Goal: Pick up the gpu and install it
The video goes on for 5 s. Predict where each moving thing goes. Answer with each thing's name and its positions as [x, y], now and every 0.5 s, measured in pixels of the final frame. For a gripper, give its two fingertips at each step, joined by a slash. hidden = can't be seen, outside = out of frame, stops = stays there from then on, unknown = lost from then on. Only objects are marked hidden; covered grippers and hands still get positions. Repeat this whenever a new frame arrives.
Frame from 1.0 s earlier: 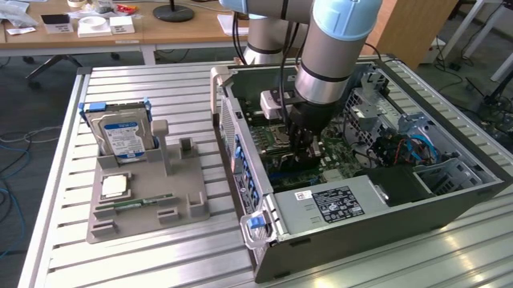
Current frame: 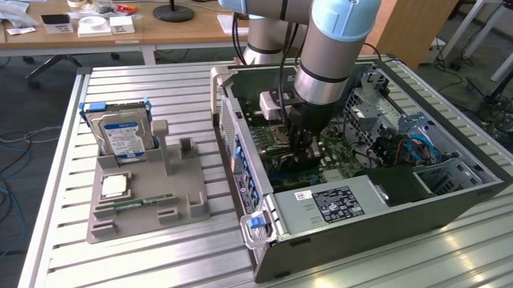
gripper: [291, 158]/[294, 164] [291, 158]/[294, 165] [291, 158]/[293, 165] [290, 158]/[293, 165] [289, 154]/[295, 168] [289, 152]/[296, 170] [289, 150]/[297, 169] [291, 145]/[299, 163] [292, 138]/[301, 157] [294, 133]/[303, 152] [295, 129]/[304, 148]

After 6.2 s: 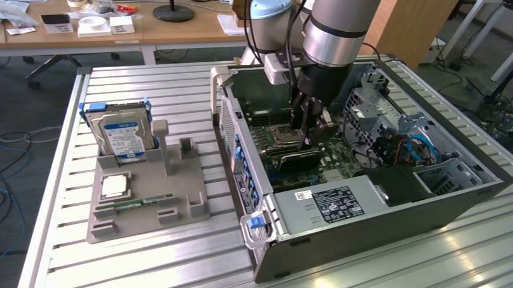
gripper: [295, 129]/[304, 148] [295, 130]/[304, 147] [297, 134]/[302, 144] [299, 138]/[299, 140] [299, 139]/[299, 139] [300, 139]/[300, 139] [299, 142]/[299, 142] [298, 145]/[298, 145] stops

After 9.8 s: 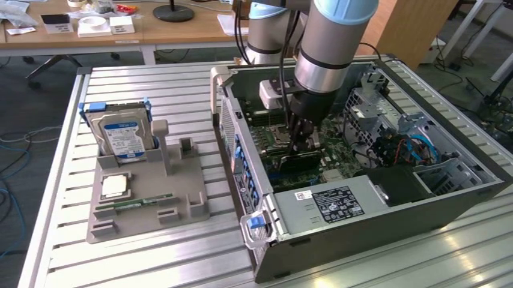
gripper: [293, 153]/[293, 153] [293, 153]/[293, 154] [292, 154]/[292, 154] [292, 154]/[292, 154] [291, 155]/[291, 155] [290, 155]/[291, 155] [291, 153]/[291, 153] [292, 148]/[292, 149] [294, 142]/[294, 143] [296, 137]/[296, 137] [297, 133]/[297, 133]

